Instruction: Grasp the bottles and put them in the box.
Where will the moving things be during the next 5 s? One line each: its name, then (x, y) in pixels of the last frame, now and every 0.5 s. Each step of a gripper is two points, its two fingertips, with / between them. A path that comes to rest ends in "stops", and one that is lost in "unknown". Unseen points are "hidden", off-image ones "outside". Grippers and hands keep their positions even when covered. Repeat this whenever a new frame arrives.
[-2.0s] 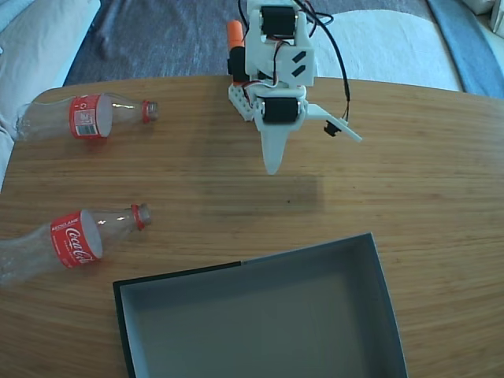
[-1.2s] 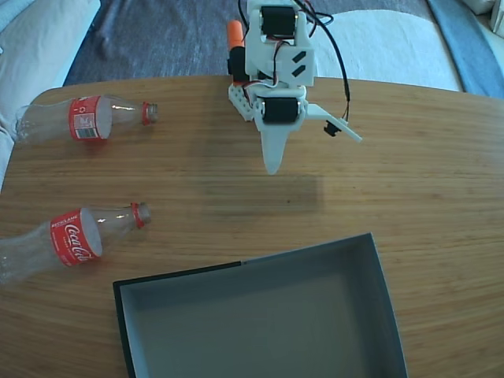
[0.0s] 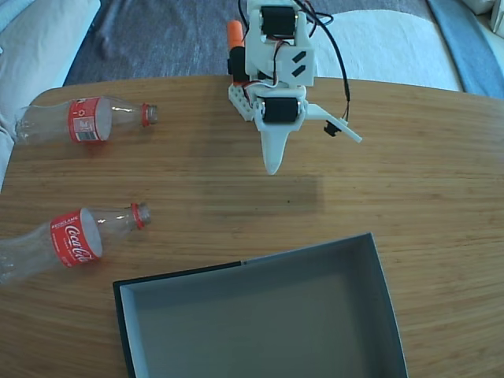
clear Coca-Cola bottle: (80, 121) (80, 124) (81, 119) (83, 113) (83, 113) (80, 122) (76, 135) (76, 137) (80, 124) (82, 115) (83, 112)
gripper: (272, 171)/(272, 171) (272, 171)/(272, 171) (259, 163)/(259, 163) (223, 159)/(223, 159) (189, 167)/(191, 175) (150, 164)/(149, 172) (154, 154)/(156, 168) (126, 170)/(129, 199) (125, 171)/(131, 224) (120, 186)/(125, 239) (125, 200)/(132, 252)

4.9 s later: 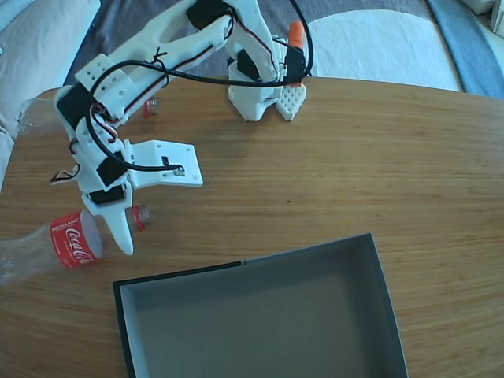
clear Coca-Cola bottle: (65, 243) (65, 243) (65, 243) (65, 243) (65, 243) (65, 243) (65, 243) (64, 240) (61, 233) (60, 231) (54, 211)
clear Coca-Cola bottle: (83, 113) (83, 110) (82, 114) (81, 117) (80, 120) stops
gripper: (123, 200)/(130, 252) (135, 205)/(145, 256) (130, 211)/(139, 261) (132, 210)/(140, 260) (133, 212)/(141, 262) (133, 213)/(140, 254) (130, 215)/(135, 250) (131, 216)/(134, 239) (131, 216)/(133, 232) (131, 216)/(133, 230) (133, 204)/(134, 219)

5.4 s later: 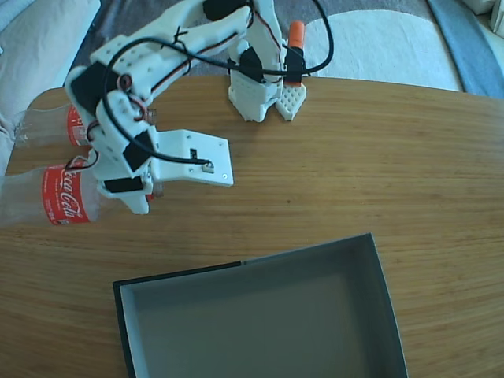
clear Coca-Cola bottle: (50, 197) (90, 201) (167, 224) (199, 213) (215, 241) (232, 269) (252, 281) (269, 291) (266, 292) (255, 294) (249, 294)
gripper: (146, 190)/(146, 206) (204, 191)/(208, 208) (294, 198)/(303, 215) (328, 194)/(334, 211) (345, 206)/(352, 223) (353, 247)/(360, 265) (370, 262)/(376, 280) (372, 262)/(378, 279) (374, 268)/(380, 285) (362, 275)/(367, 293) (356, 275)/(360, 292)

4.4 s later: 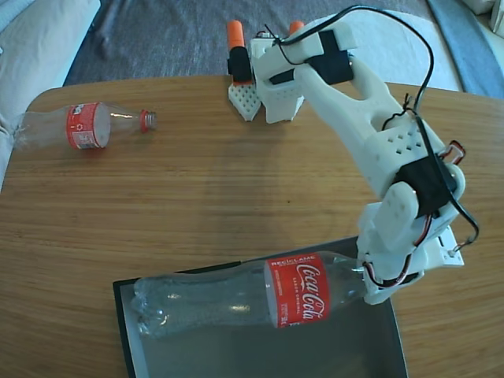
clear Coca-Cola bottle: (256, 294) (250, 294) (246, 295) (246, 297) (250, 316) (253, 341) (252, 344) (252, 323) (252, 315) (251, 317) (251, 319)
gripper: (365, 274)/(370, 291) (357, 275)/(361, 292) (351, 277)/(355, 294) (351, 280)/(355, 297) (351, 280)/(355, 297) (351, 279)/(359, 319) (336, 278)/(343, 332) (277, 279)/(265, 339) (212, 263)/(180, 325) (144, 232)/(94, 298) (107, 189)/(68, 257)

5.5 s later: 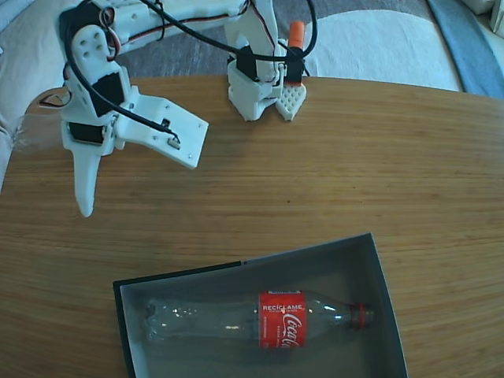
clear Coca-Cola bottle: (78, 129) (76, 136) (77, 130) (79, 123) (81, 117) (83, 114) (83, 115) (80, 124) (77, 133) (77, 132) (78, 129)
gripper: (118, 150)/(91, 218) (124, 126)/(99, 189) (132, 111)/(108, 172) (146, 109)/(124, 169) (148, 103)/(124, 161) (146, 87)/(118, 140) (146, 81)/(117, 133) (146, 81)/(116, 132) (148, 84)/(122, 131) (148, 90)/(125, 139) (157, 100)/(134, 150)

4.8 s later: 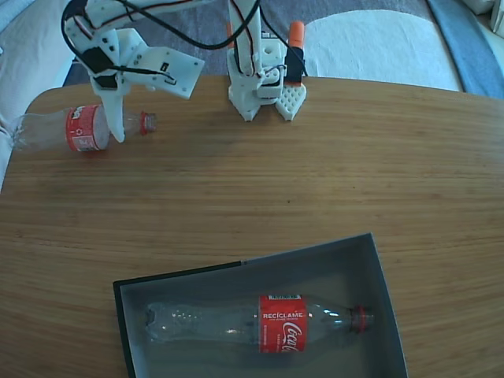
clear Coca-Cola bottle: (78, 129) (78, 128) (78, 127) (79, 125) (79, 123) (80, 120) (81, 116) (81, 111) (78, 112) (75, 113) (64, 127)
gripper: (150, 93)/(127, 143) (154, 104)/(132, 154) (150, 107)/(131, 157) (151, 107)/(137, 157) (144, 111)/(130, 160) (136, 116)/(122, 163) (133, 116)/(118, 163) (135, 118)/(125, 150) (135, 119)/(129, 139) (135, 118)/(130, 132) (125, 127)/(122, 140)

